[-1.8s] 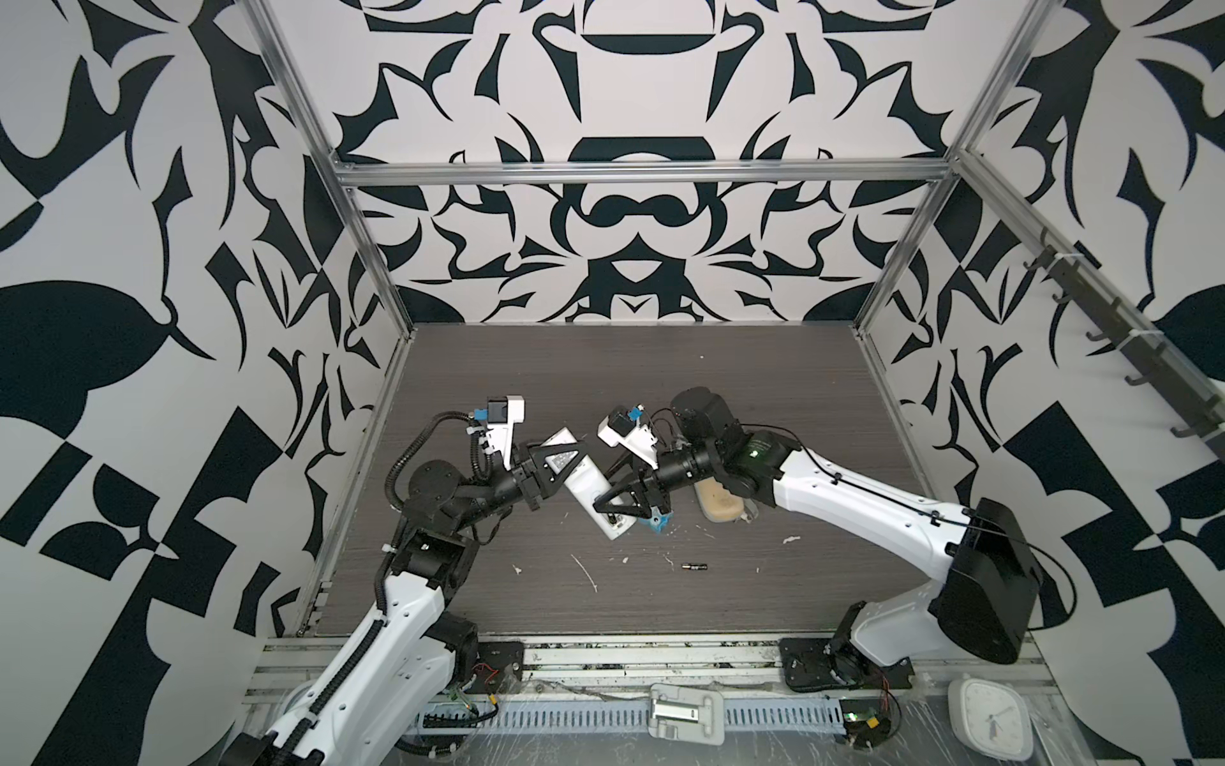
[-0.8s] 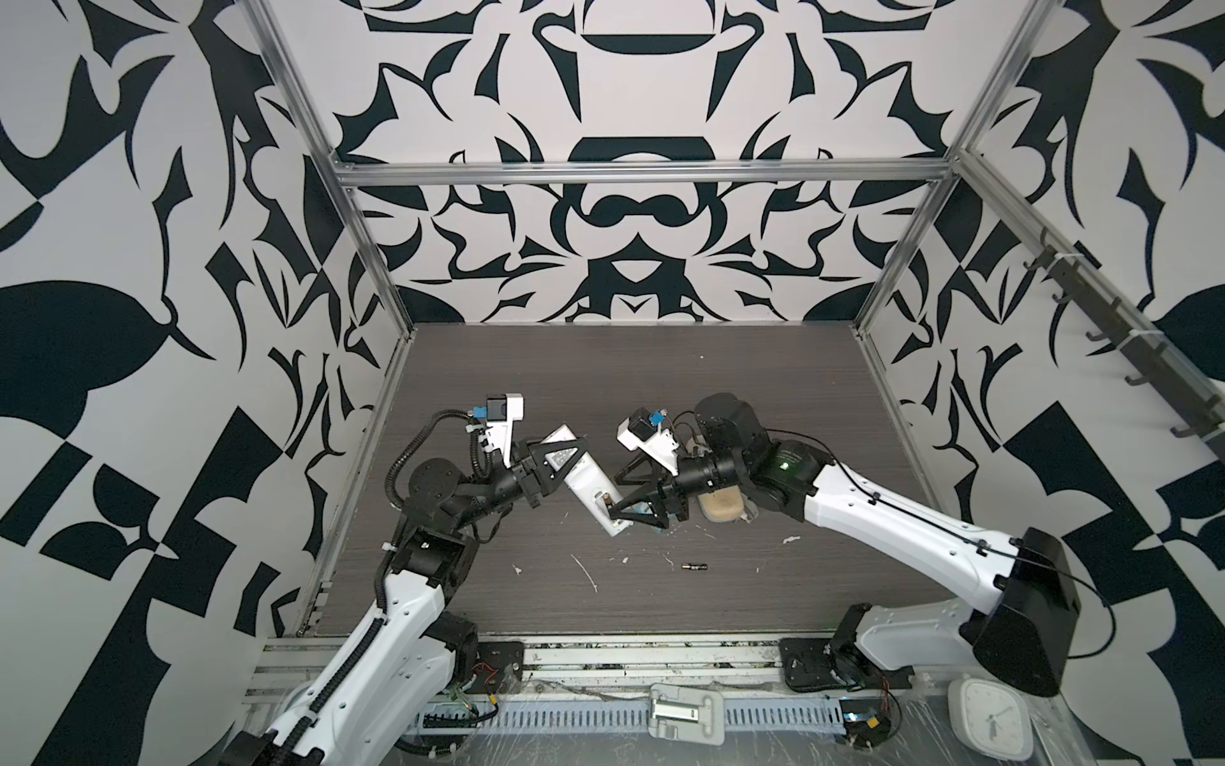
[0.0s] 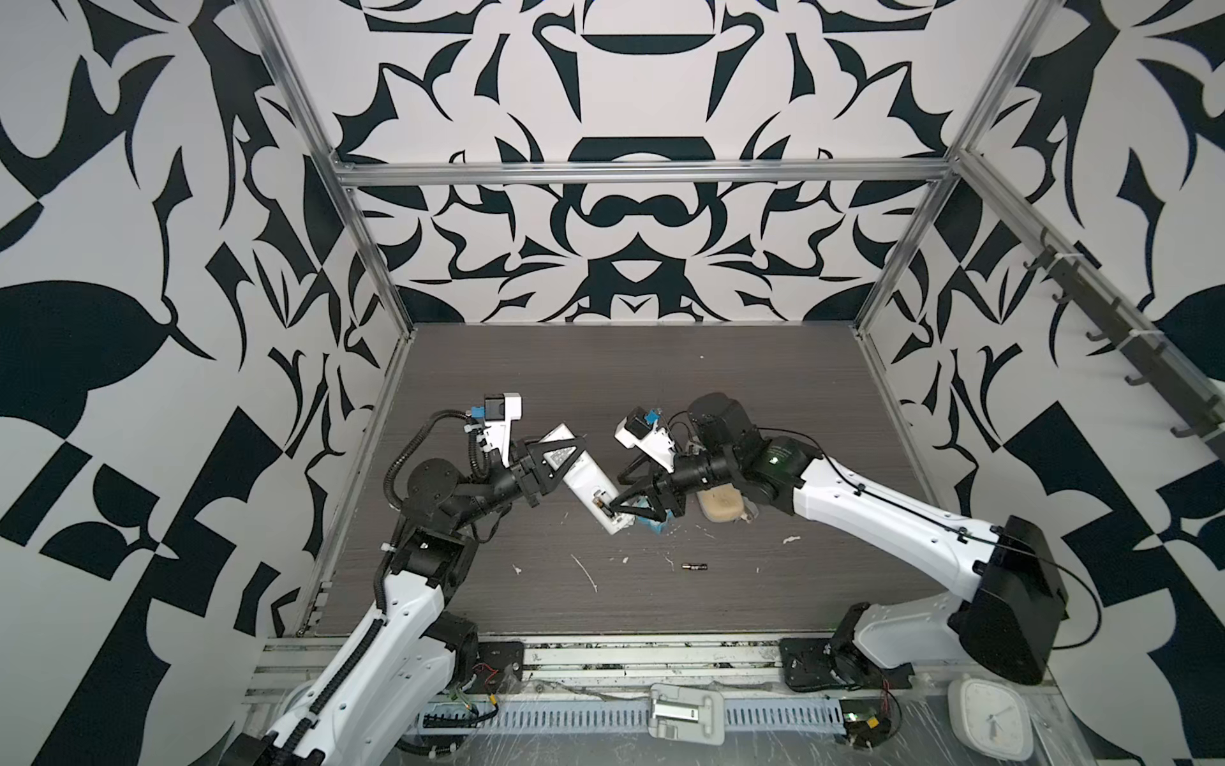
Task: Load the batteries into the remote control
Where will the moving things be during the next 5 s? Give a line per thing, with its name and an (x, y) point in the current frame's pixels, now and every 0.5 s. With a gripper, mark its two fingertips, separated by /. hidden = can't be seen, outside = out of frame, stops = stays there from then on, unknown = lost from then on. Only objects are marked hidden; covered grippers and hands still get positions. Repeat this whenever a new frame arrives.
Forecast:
robot's right gripper: (612, 505)/(619, 480) (612, 503)/(620, 476) (626, 519)/(634, 473) (609, 512)/(611, 471) (605, 524)/(601, 482) (598, 530)/(596, 486) (594, 523)/(594, 480) (593, 516)/(592, 492) (592, 515)/(591, 505) (591, 519)/(590, 504) (599, 530)/(602, 489)

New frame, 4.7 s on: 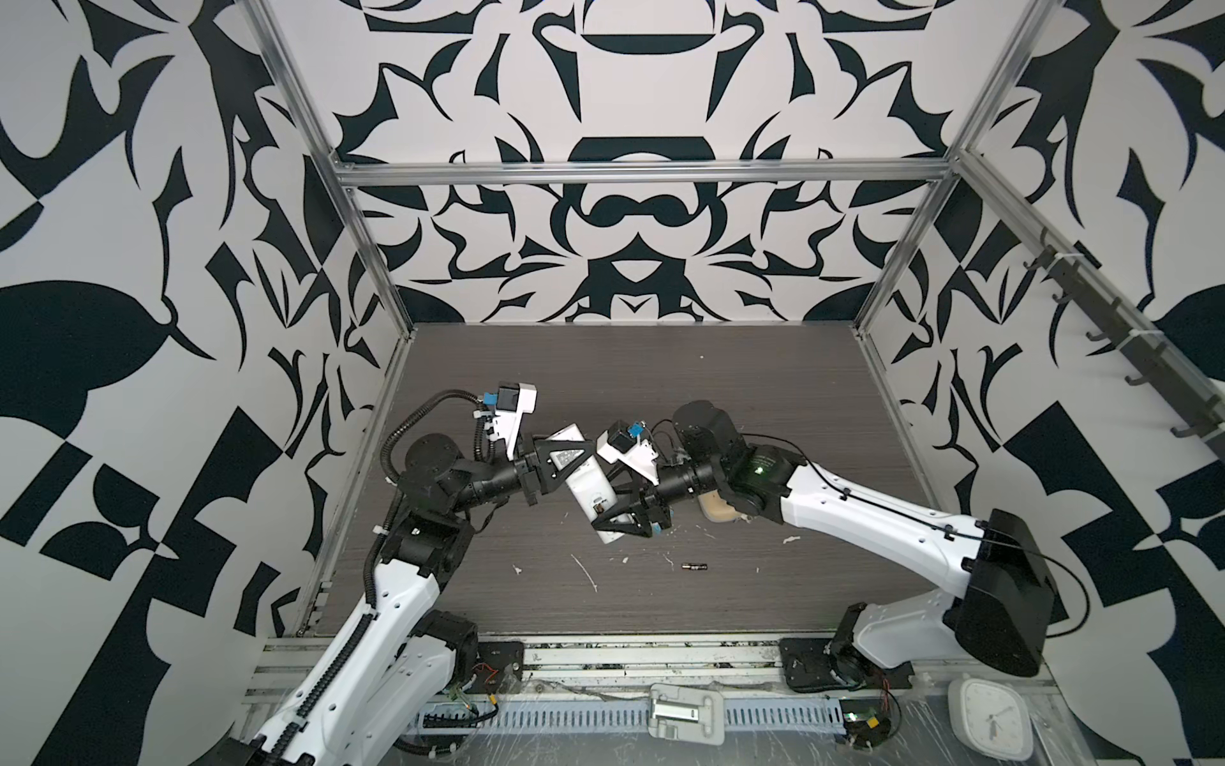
white remote control: (588, 483) (586, 484) (587, 486) (586, 486) (583, 482) (580, 478) (568, 475) (561, 476) stops
black battery: (601, 513) (599, 515) (599, 516) (598, 516) (596, 511) (594, 506) (583, 501) stops
robot's left gripper: (592, 443)/(594, 447) (590, 444)/(593, 448) (592, 446)/(594, 451) (591, 446)/(594, 451) (587, 443)/(590, 447) (580, 438)/(584, 441) (560, 432)/(566, 433) (551, 439)/(556, 439) stops
robot's right gripper: (594, 525)/(595, 492) (604, 528)/(607, 492) (603, 520)/(603, 510) (602, 521)/(603, 510) (597, 518)/(598, 504) (602, 517)/(610, 481) (665, 524)/(695, 492) (674, 560)/(705, 529) (685, 562)/(724, 547) (686, 558)/(726, 571) (682, 559)/(714, 575)

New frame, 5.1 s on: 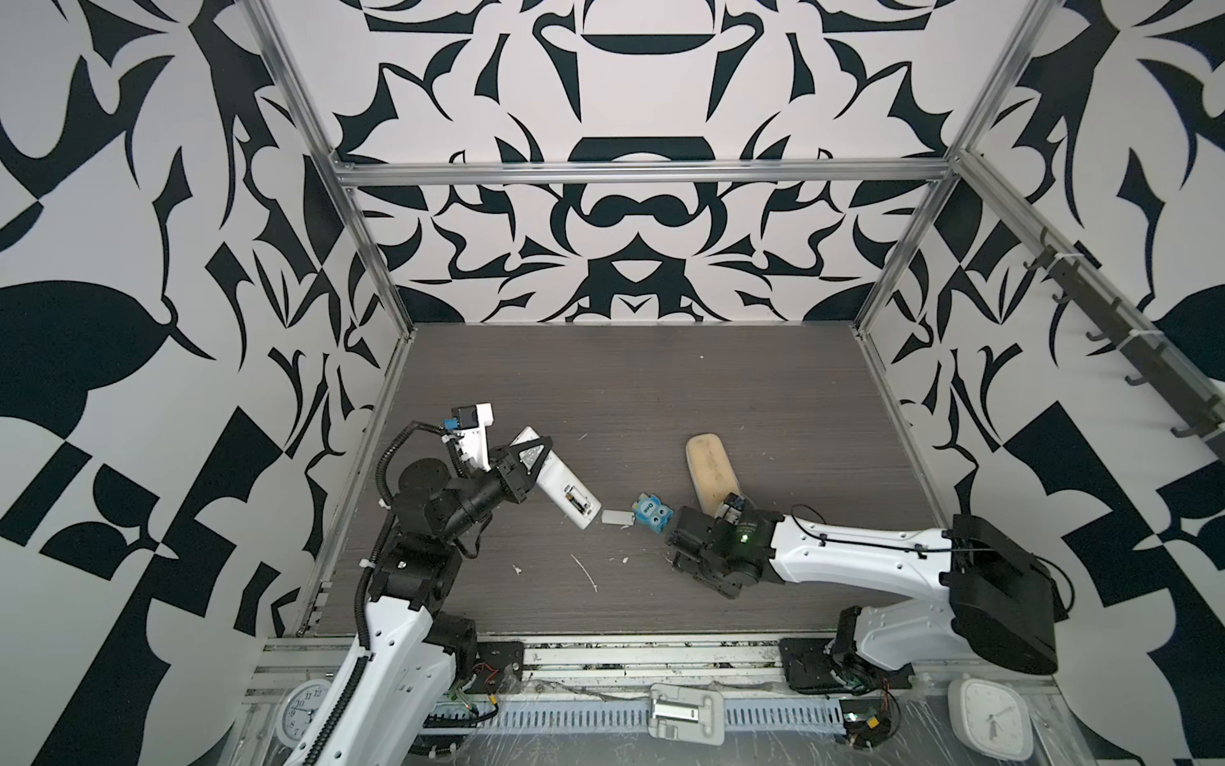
robot's right gripper: (682, 558)/(714, 576) (679, 558)/(707, 576) (688, 560)/(709, 574) (695, 562)/(700, 563) (654, 549)/(661, 546) (650, 564)/(665, 553) (651, 565)/(655, 562) (663, 551)/(667, 547) (599, 510)/(603, 505) (607, 516)/(611, 512) (614, 511)/(618, 507)

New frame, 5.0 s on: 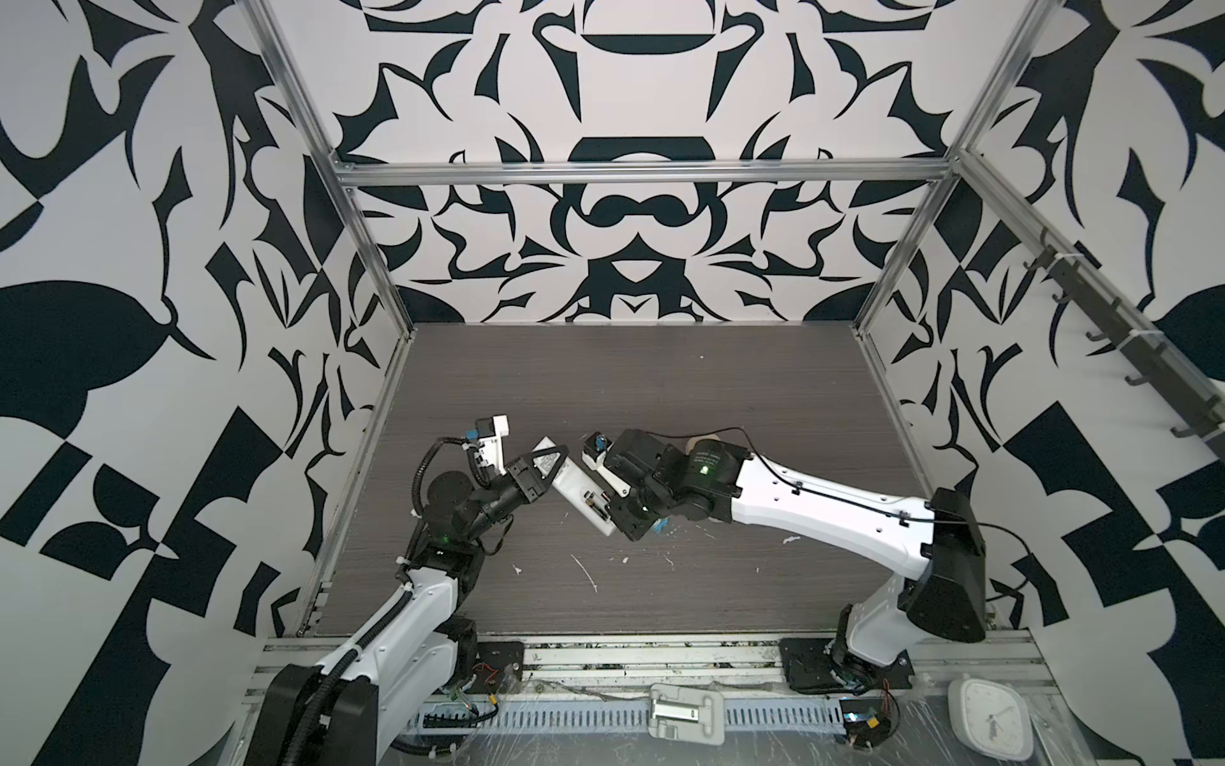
robot's right gripper: (614, 511)/(618, 507) (621, 507)/(625, 503) (618, 512)/(621, 508) (614, 506)/(618, 501) (609, 507)/(618, 498) (605, 508)/(620, 492) (607, 513)/(634, 480) (633, 529)/(654, 495) (616, 537)/(626, 502) stops

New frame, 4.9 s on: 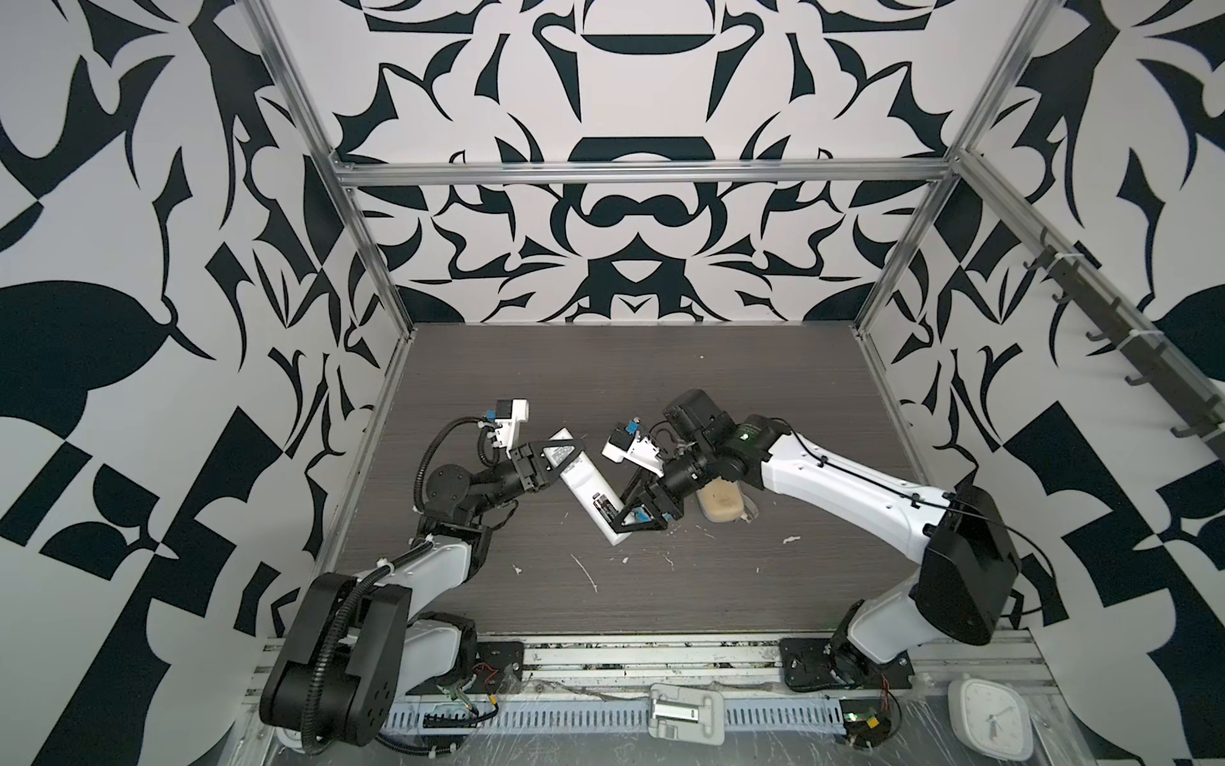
white remote control: (590, 486) (590, 486) (590, 485) (588, 484) (588, 489) (570, 494) (542, 500) (522, 504) stops
black battery: (605, 513) (605, 511) (603, 510) (602, 509) (601, 514) (586, 516) (560, 518) (543, 519) stops
black battery: (609, 509) (609, 507) (607, 506) (605, 506) (605, 510) (590, 512) (564, 514) (547, 515) stops
robot's left gripper: (583, 445)/(582, 444) (583, 445)/(583, 444) (582, 443)/(581, 442) (581, 443)/(581, 443) (580, 447)/(581, 446) (567, 462)/(571, 459) (514, 473)/(518, 468) (501, 473)/(506, 469) stops
robot's right gripper: (614, 528)/(619, 507) (614, 525)/(619, 505) (612, 520)/(614, 511) (609, 519)/(611, 514) (613, 509)/(623, 487) (643, 502)/(665, 477) (625, 535)/(657, 521) (594, 543)/(630, 537) (601, 518)/(636, 514) (595, 509)/(630, 503) (597, 535)/(634, 529)

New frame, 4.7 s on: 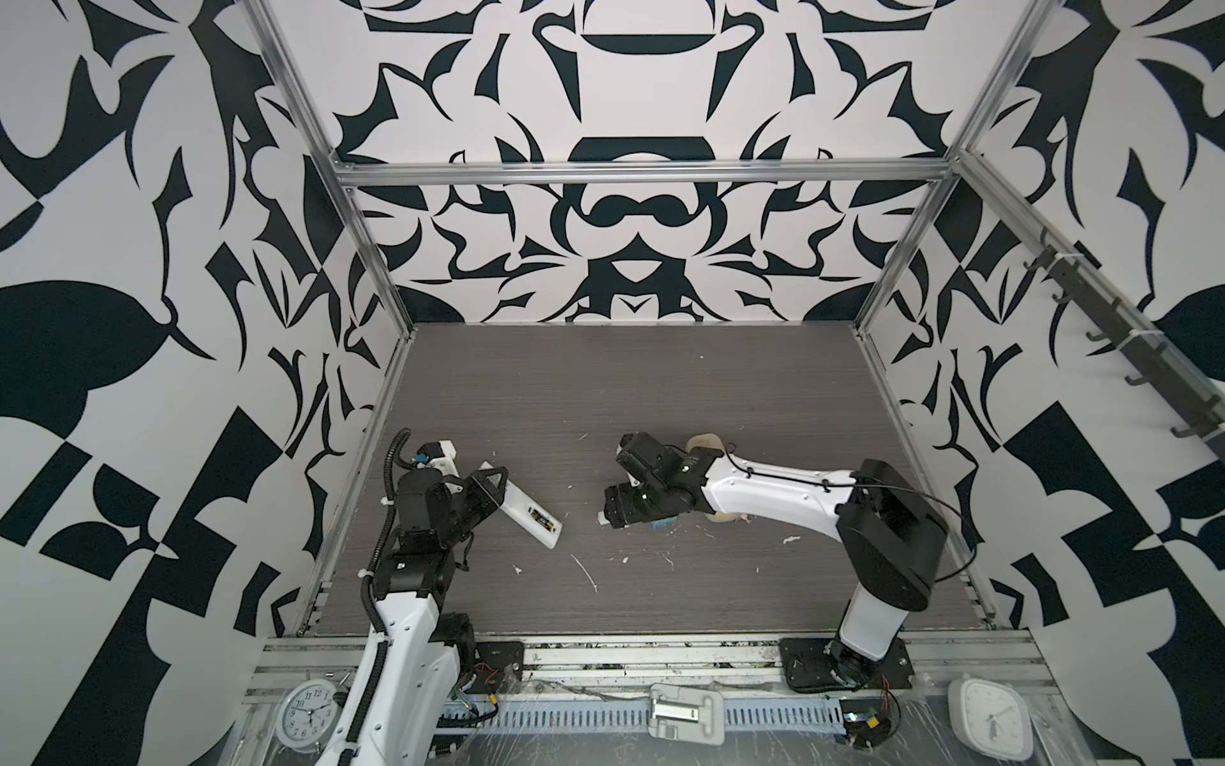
white remote control: (517, 506) (517, 506) (518, 506) (519, 506) (519, 506) (519, 506) (519, 504) (520, 501) (523, 497) (537, 492) (548, 489)
black battery: (538, 523) (539, 522) (539, 522) (540, 521) (540, 521) (540, 521) (540, 520) (542, 517) (546, 514) (557, 509) (567, 506)
black battery: (542, 519) (542, 518) (543, 518) (544, 517) (544, 517) (544, 517) (544, 516) (546, 513) (550, 510) (561, 506) (571, 502)
robot's left gripper: (499, 475)/(505, 471) (501, 474)/(506, 470) (501, 474)/(506, 470) (501, 474)/(506, 470) (501, 474)/(506, 470) (501, 474)/(506, 470) (501, 474)/(506, 470) (501, 474)/(506, 470) (507, 463)/(512, 460) (526, 454)/(529, 452) (538, 453)/(540, 452)
robot's right gripper: (605, 516)/(642, 508) (596, 537)/(632, 531) (582, 507)/(617, 502) (591, 507)/(624, 491) (582, 506)/(613, 492) (570, 506)/(596, 490) (575, 512)/(599, 494) (579, 508)/(594, 497) (596, 513)/(605, 506) (597, 486)/(606, 476) (559, 496)/(568, 485)

